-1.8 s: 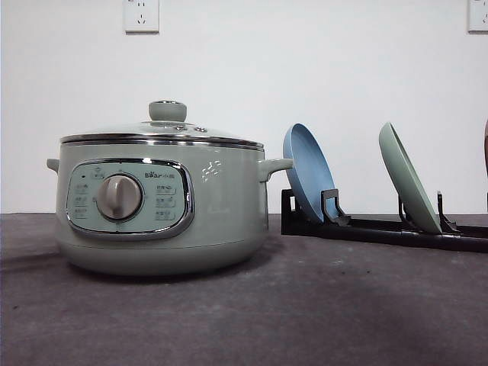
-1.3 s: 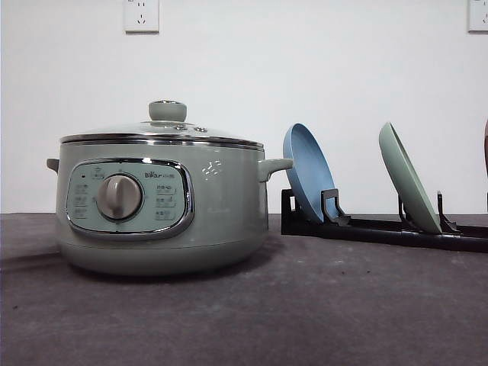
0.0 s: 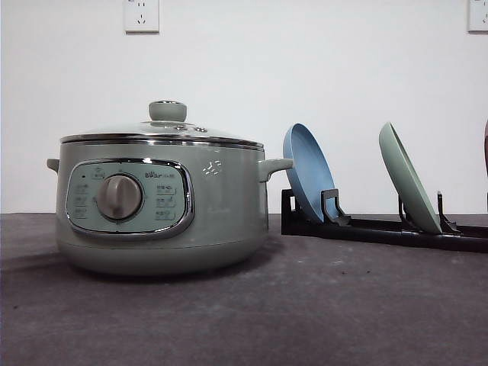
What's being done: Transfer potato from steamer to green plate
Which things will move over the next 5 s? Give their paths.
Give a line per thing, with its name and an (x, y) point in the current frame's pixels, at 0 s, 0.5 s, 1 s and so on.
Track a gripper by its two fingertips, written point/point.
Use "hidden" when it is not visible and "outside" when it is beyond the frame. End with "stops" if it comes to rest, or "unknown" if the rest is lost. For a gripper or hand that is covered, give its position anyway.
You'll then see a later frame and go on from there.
green plate: (409, 178) (409, 178) (409, 178) (409, 178) (409, 178) (409, 178) (408, 179) (393, 91) (442, 17) (453, 46) (435, 143)
robot's right gripper: outside outside (366, 31)/(405, 58) (360, 98)/(395, 116) (369, 115)/(392, 126) (367, 129)/(384, 138) (372, 134)/(372, 134) (366, 43)/(366, 43) outside outside (371, 109)/(371, 109)

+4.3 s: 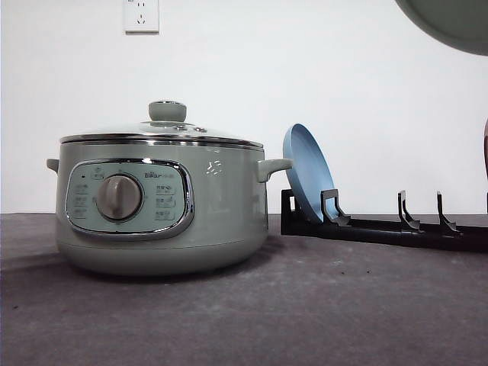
green plate: (461, 8) (442, 105) (416, 226) (414, 296) (418, 306) (414, 307) stops
robot's left gripper: outside outside outside outside outside outside outside outside (102, 22)/outside (163, 91)/(205, 75) (171, 128)/(212, 117)
robot's right gripper: outside (402, 20)/(402, 20) (348, 221)/(348, 221) (340, 331)/(340, 331) (315, 353)/(358, 310) (295, 66)/(343, 97) outside outside outside stops

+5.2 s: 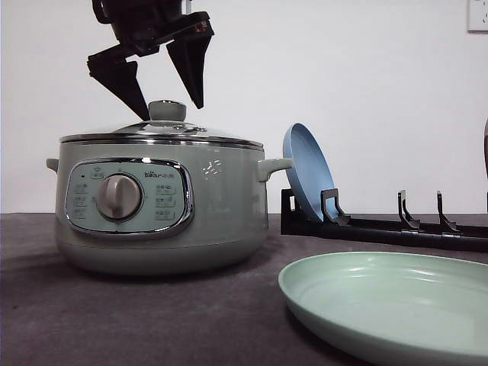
glass lid with knob: (162, 130) (162, 130) (162, 128) (165, 84) (140, 77) (61, 85) (38, 87) stops
robot's left gripper: (179, 130)/(214, 121) (185, 130)/(205, 125) (193, 126)/(194, 126) (196, 60)/(196, 60) (173, 62)/(173, 62) (87, 73)/(87, 73) (56, 75)/(56, 74) stops
robot's right gripper: outside outside outside outside outside outside outside outside/(269, 38) (138, 104)/(174, 119) (134, 186)/(168, 185) (140, 187)/(173, 186)

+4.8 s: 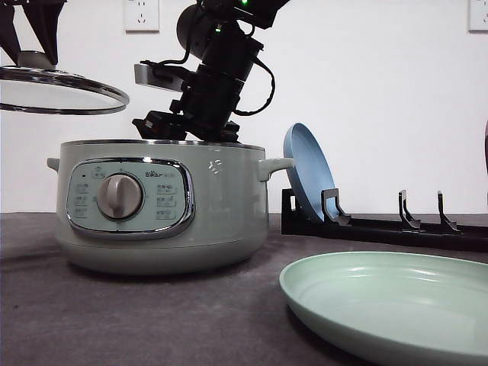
orange-brown potato: hidden hidden hidden (233, 34) (358, 0) (473, 44) (449, 175) (428, 275) (424, 286) stops
robot's right gripper: (143, 187)/(176, 185) (141, 208)/(169, 206) (153, 189)/(164, 190) (203, 56)/(215, 62) outside (476, 21)/outside (421, 223)/(444, 233) (384, 288)/(407, 294) (374, 300)/(412, 308) (345, 145)/(402, 170) outside

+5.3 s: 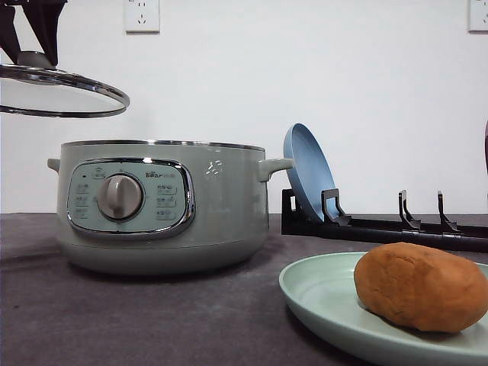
glass lid with knob: (38, 88) (49, 88) (116, 81) (147, 81) (152, 98) (158, 113) (164, 124) (164, 128) stops
robot's left gripper: (54, 76)/(55, 76) (71, 76)/(71, 76) (146, 70)/(146, 70) (185, 63)/(185, 63) (187, 87)/(187, 87) (192, 101)/(192, 101) (196, 116)/(196, 116) (195, 123)/(195, 123) stops

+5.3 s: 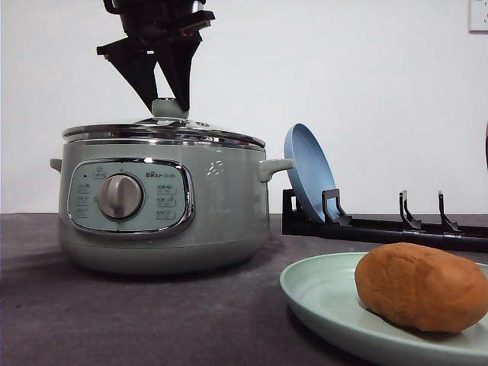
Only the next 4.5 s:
robot's left gripper: (195, 126)/(195, 126) (198, 126)/(198, 126) (197, 126)/(197, 126) (198, 128)/(198, 128) (186, 130)/(221, 120) outside outside outside outside outside

